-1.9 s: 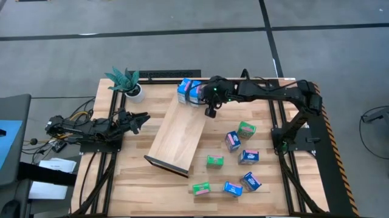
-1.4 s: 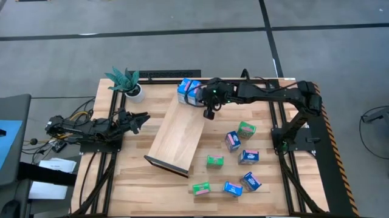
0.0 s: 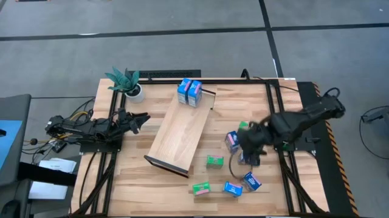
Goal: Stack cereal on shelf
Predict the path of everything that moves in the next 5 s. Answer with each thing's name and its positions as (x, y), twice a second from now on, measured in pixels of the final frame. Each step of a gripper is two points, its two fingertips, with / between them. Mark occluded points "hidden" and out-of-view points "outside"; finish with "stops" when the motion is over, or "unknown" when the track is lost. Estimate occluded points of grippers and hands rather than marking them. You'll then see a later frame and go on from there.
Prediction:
right gripper: (244, 157)/(242, 153) (235, 169)/(231, 159) (221, 165)/(218, 151) (218, 165)/(215, 150) (217, 166)/(215, 151) (217, 167)/(215, 152) (217, 168)/(215, 153) (216, 169)/(214, 155) stops

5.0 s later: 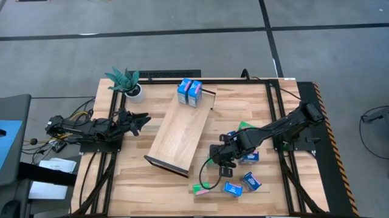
green cereal box: (215, 161) (214, 144) (194, 116) (182, 113) (180, 119) (180, 121) (187, 120) (195, 117) (194, 116) (191, 114) (186, 112)
right gripper: (216, 167)/(215, 157) (216, 149)/(215, 139) (199, 120)/(198, 111) (189, 114)/(186, 107) (188, 119)/(184, 113) (188, 121)/(184, 114) (191, 121)/(186, 113) (197, 120)/(191, 110) (199, 118)/(194, 111) (199, 117)/(197, 112) (198, 116)/(197, 113)

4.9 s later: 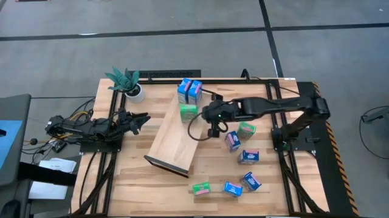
green cereal box: (188, 113) (177, 109) (177, 109) (177, 109) (177, 109) (177, 109) (177, 109) (178, 110) stops
left gripper: (151, 116)/(148, 113) (151, 117)/(148, 113) (146, 111)/(145, 107) (150, 104)/(148, 102) (158, 98)/(157, 97) (166, 94)/(166, 93) (171, 96)/(170, 95) (171, 99)/(171, 98) (171, 104)/(171, 102) stops
right gripper: (200, 116)/(199, 113) (188, 113)/(188, 111) (187, 105)/(187, 103) (186, 113)/(186, 110) (187, 116)/(186, 114) (184, 119)/(183, 116) (180, 118)/(180, 115) (182, 115)/(182, 113) stops

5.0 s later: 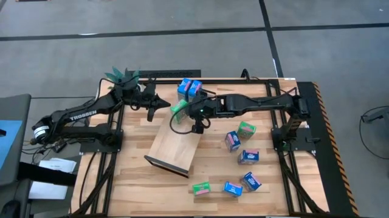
left gripper: (171, 105)/(170, 104) (169, 107)/(168, 105) (170, 107)/(169, 105) (170, 108)/(169, 106) (170, 108)/(169, 106) (168, 108)/(168, 106) (167, 108)/(166, 106) (162, 110)/(162, 107) (152, 114)/(152, 110) (148, 120)/(150, 112) (148, 122)/(150, 113)
right gripper: (183, 113)/(182, 110) (180, 116)/(179, 114) (181, 117)/(180, 115) (180, 116)/(180, 114) (180, 116)/(180, 113) (183, 116)/(182, 113) (185, 116)/(185, 113) (198, 124)/(197, 120) (226, 144)/(223, 139) (239, 181)/(231, 171) (234, 187)/(226, 176)

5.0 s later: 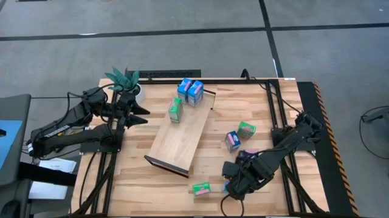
dark blue cereal box: hidden (250, 182) (250, 182) (250, 182) (250, 182) (250, 182) (250, 182) hidden hidden hidden (202, 122)
right gripper: (234, 187)/(226, 176) (236, 182)/(228, 170) (252, 190)/(242, 179) (251, 190)/(241, 178) (252, 189)/(243, 177) (252, 188)/(243, 176) (251, 186)/(244, 176) (249, 183)/(242, 173) (243, 172)/(237, 163) (232, 151)/(227, 141) (206, 127)/(203, 117)

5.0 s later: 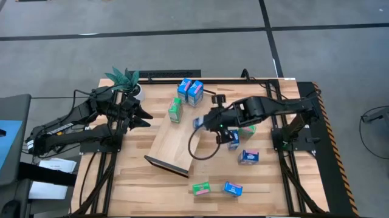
dark blue cereal box: (202, 122) (187, 127) (178, 133) (175, 133) (174, 134) (174, 134) (174, 134) (172, 134) (169, 134) stops
right gripper: (206, 127)/(203, 117) (194, 129)/(190, 121) (186, 134)/(181, 125) (183, 135)/(178, 125) (182, 137)/(177, 124) (186, 137)/(182, 126) (189, 136)/(187, 128) (183, 136)/(181, 129) (178, 135)/(176, 131) (173, 135)/(172, 132) (174, 133)/(173, 130)

